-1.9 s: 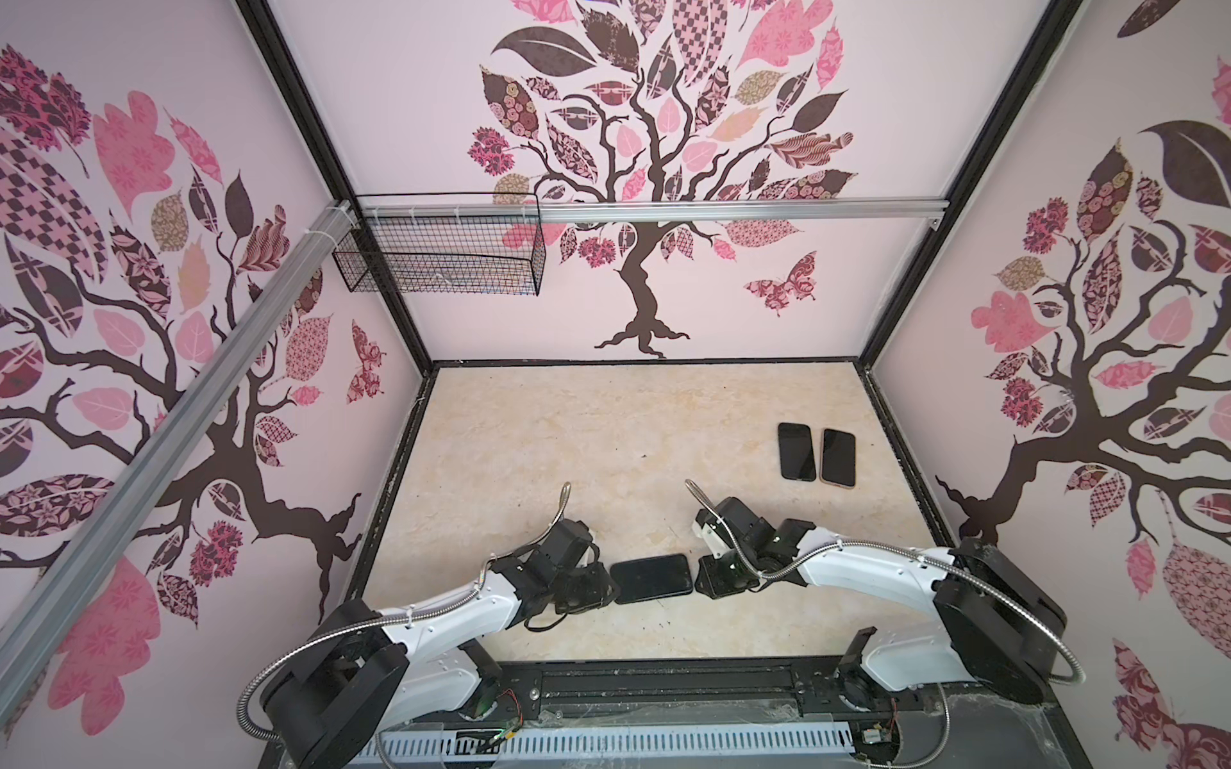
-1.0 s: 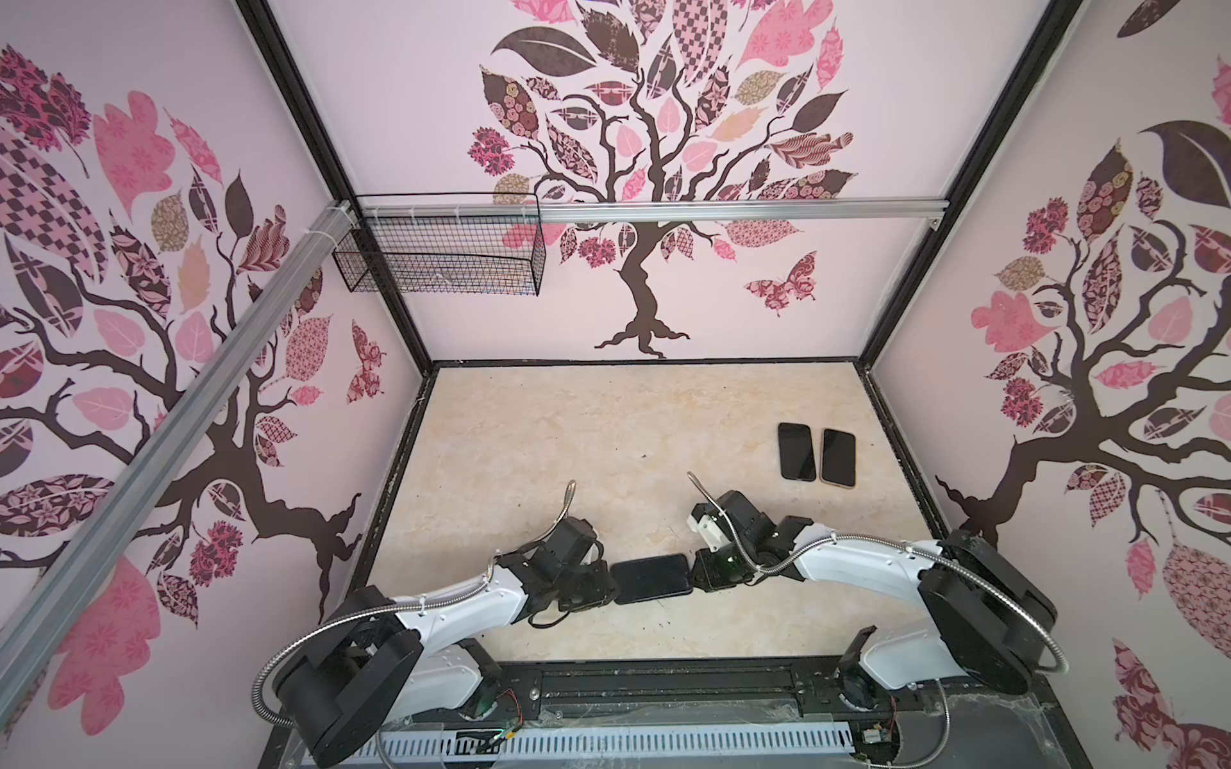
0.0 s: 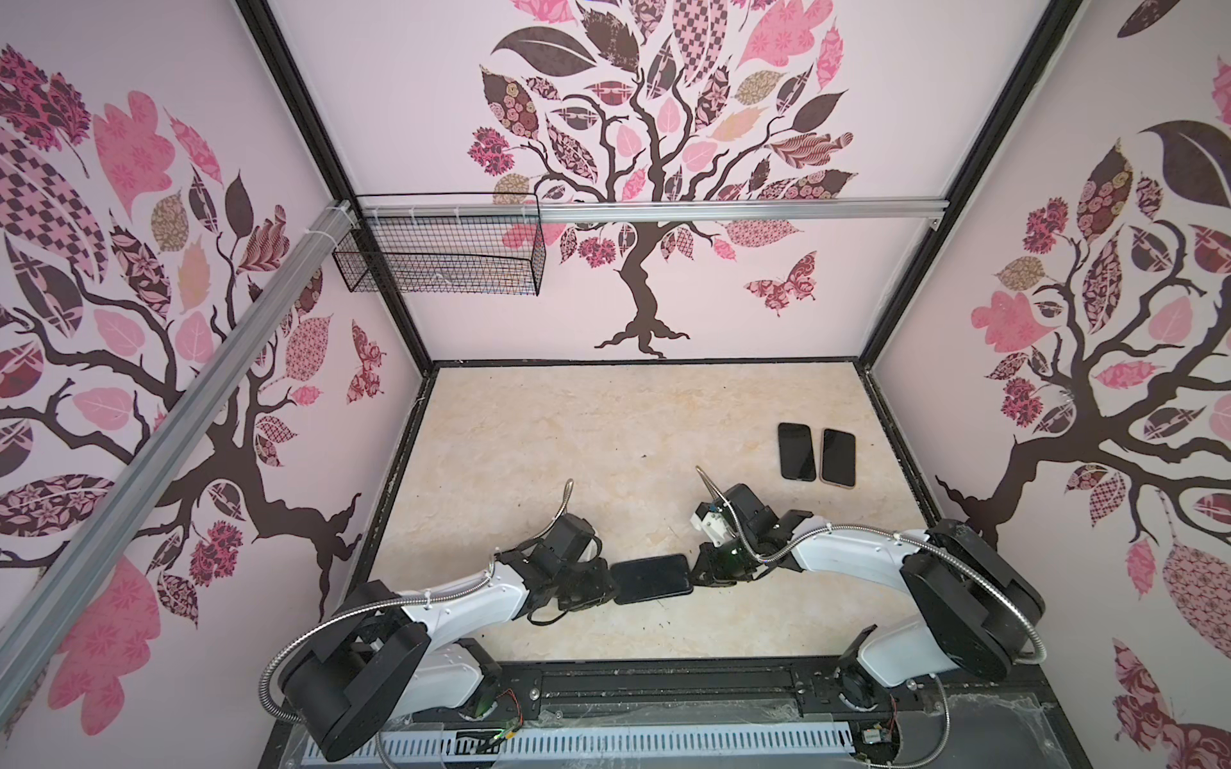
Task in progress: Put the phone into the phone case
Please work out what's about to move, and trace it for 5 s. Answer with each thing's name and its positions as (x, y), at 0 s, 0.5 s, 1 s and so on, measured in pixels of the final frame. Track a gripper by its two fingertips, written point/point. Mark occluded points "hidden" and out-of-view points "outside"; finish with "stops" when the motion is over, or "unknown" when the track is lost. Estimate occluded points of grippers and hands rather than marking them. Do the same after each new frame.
left gripper: (614, 584)/(612, 592) (614, 584)/(612, 592) (614, 584)/(612, 592) (614, 584)/(612, 592) (618, 578)/(616, 586) (619, 571)/(618, 579) (622, 570)/(620, 578) stops

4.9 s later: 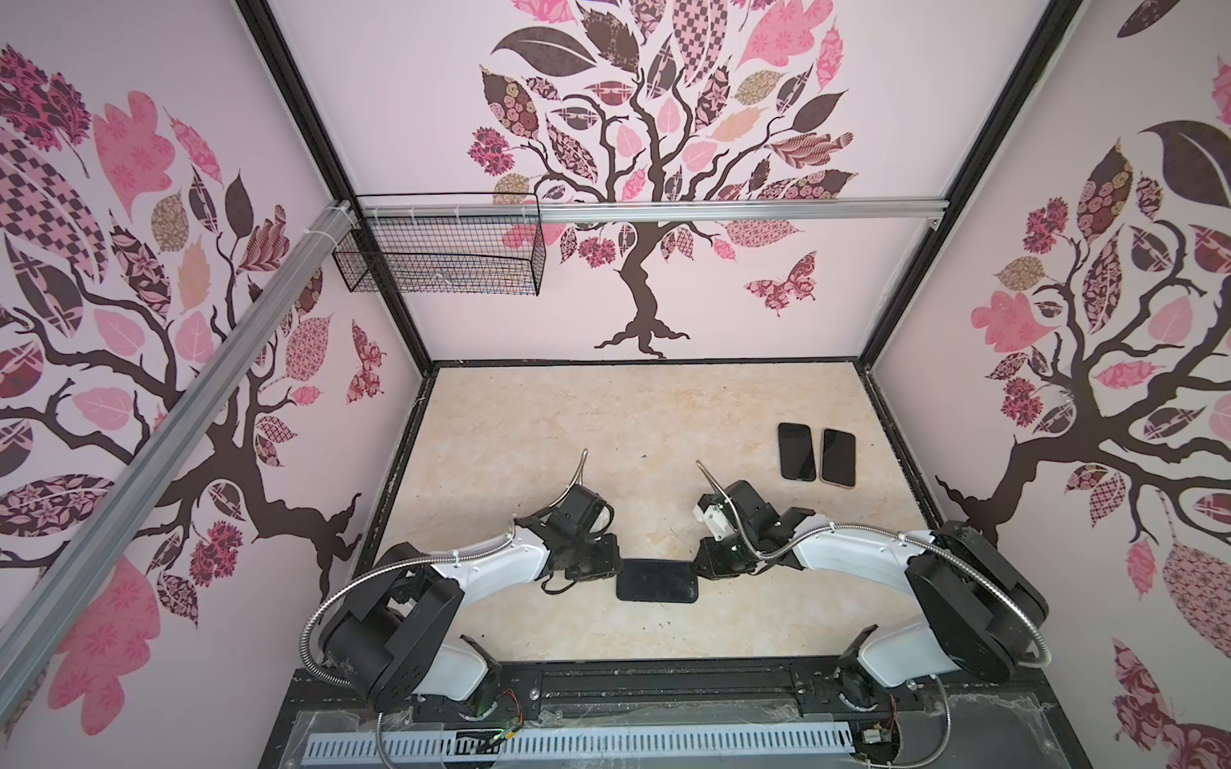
left gripper: (623, 561)/(621, 569) (621, 561)/(619, 569) (621, 561)/(619, 569) (621, 561)/(619, 569) (621, 561)/(619, 569) (621, 562)/(619, 570) (620, 564)/(619, 572) (619, 565)/(617, 573) (619, 567)/(617, 574) (615, 566)/(612, 576) (584, 553)/(578, 571)
right gripper: (694, 573)/(692, 565) (692, 573)/(690, 565) (692, 573)/(690, 565) (691, 573)/(689, 565) (690, 574)/(687, 566) (687, 576)/(683, 569) (684, 579)/(680, 572) (683, 581)/(679, 573) (683, 582)/(679, 574) (681, 588)/(666, 571) (674, 597)/(660, 574)

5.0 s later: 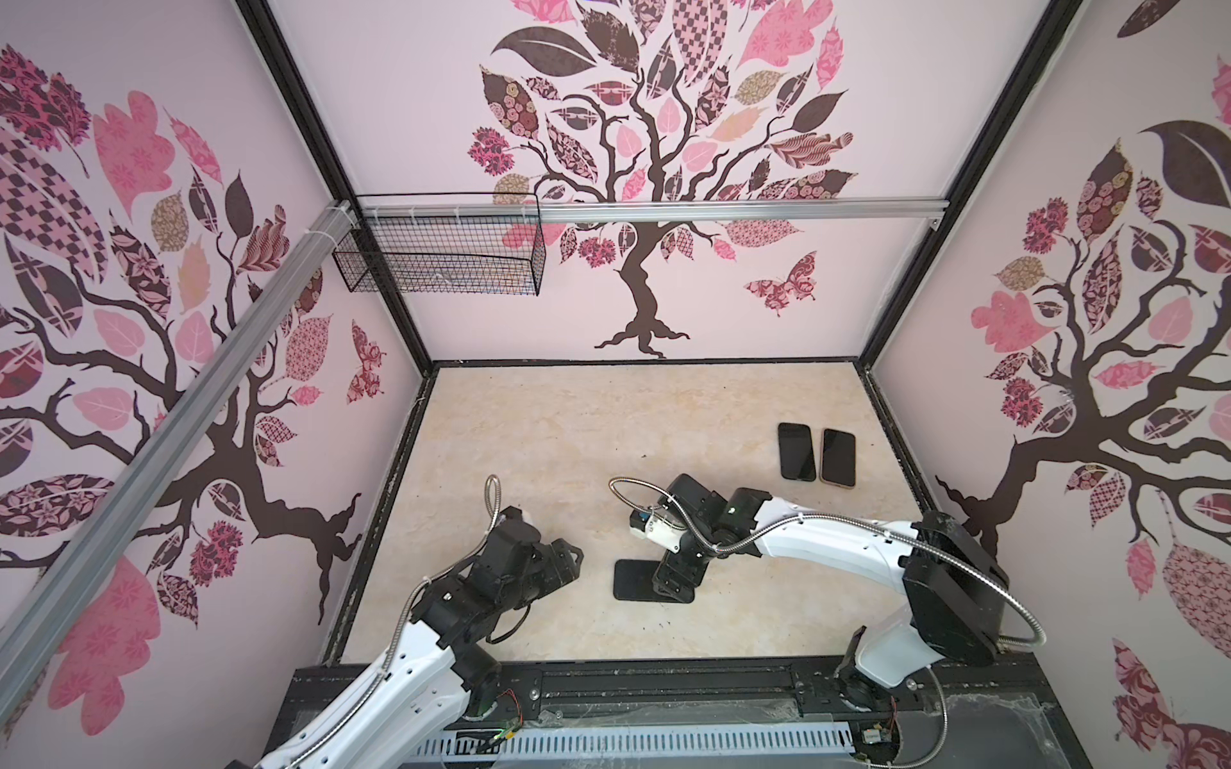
black phone: (654, 581) (654, 581) (654, 581) (654, 581) (652, 574) (680, 536) (714, 483) (739, 443) (746, 438) stops
black phone case: (654, 581) (654, 581) (654, 581) (654, 581) (652, 574) (680, 537) (714, 485) (739, 445) (746, 440) stops
left gripper: (581, 552)/(575, 571) (560, 558)/(562, 581) (557, 558)/(558, 581) (554, 556)/(558, 579) (554, 556)/(556, 579) (563, 556)/(563, 580) (577, 556)/(571, 581) stops
right gripper: (673, 598)/(660, 575) (665, 602)/(660, 569) (657, 610)/(658, 564) (651, 604)/(658, 562) (645, 593)/(661, 557) (667, 550)/(693, 526) (698, 491)/(732, 479) (722, 445)/(758, 441) (728, 437)/(766, 435) stops

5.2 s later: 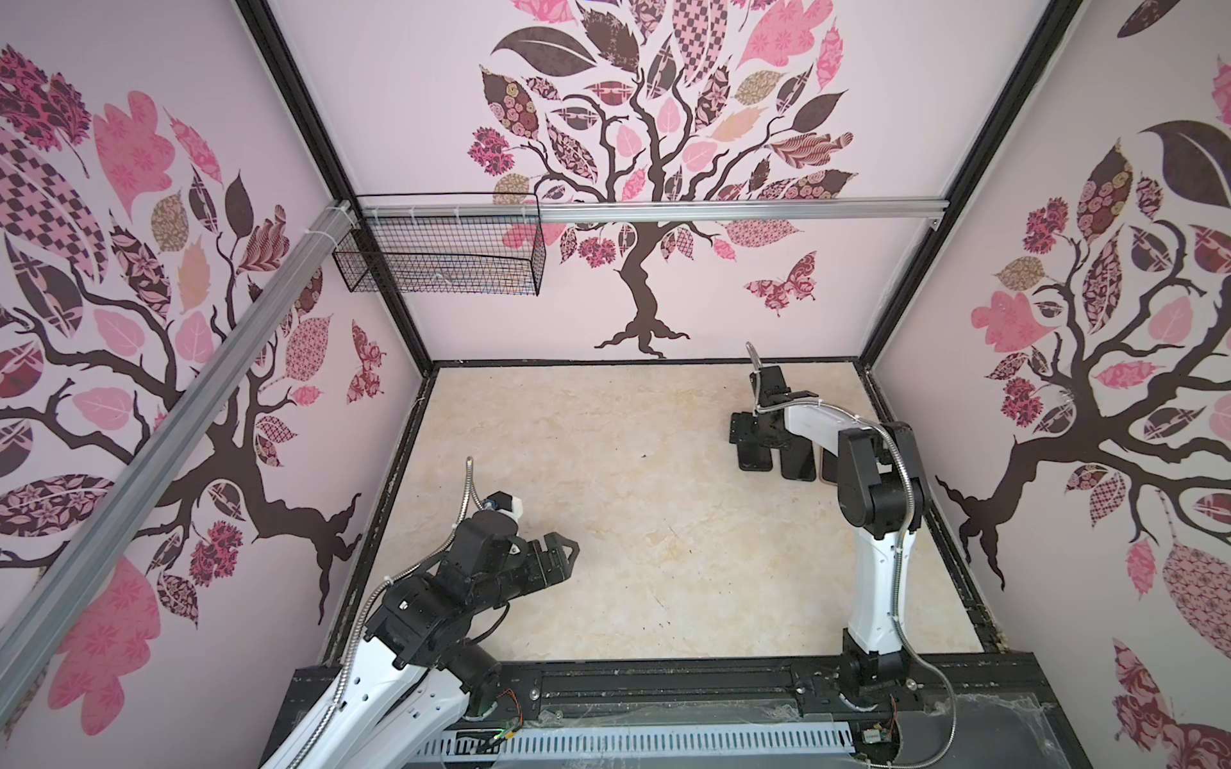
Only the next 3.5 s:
left gripper: (577, 546)/(567, 575) (508, 529)/(555, 541) (449, 511)/(538, 507) (433, 492)/(506, 473) (456, 475)/(519, 465) (446, 482)/(509, 465) stops
right gripper: (729, 440)/(775, 438) (749, 442)/(783, 433) (768, 450)/(796, 437) (779, 479)/(831, 481) stops

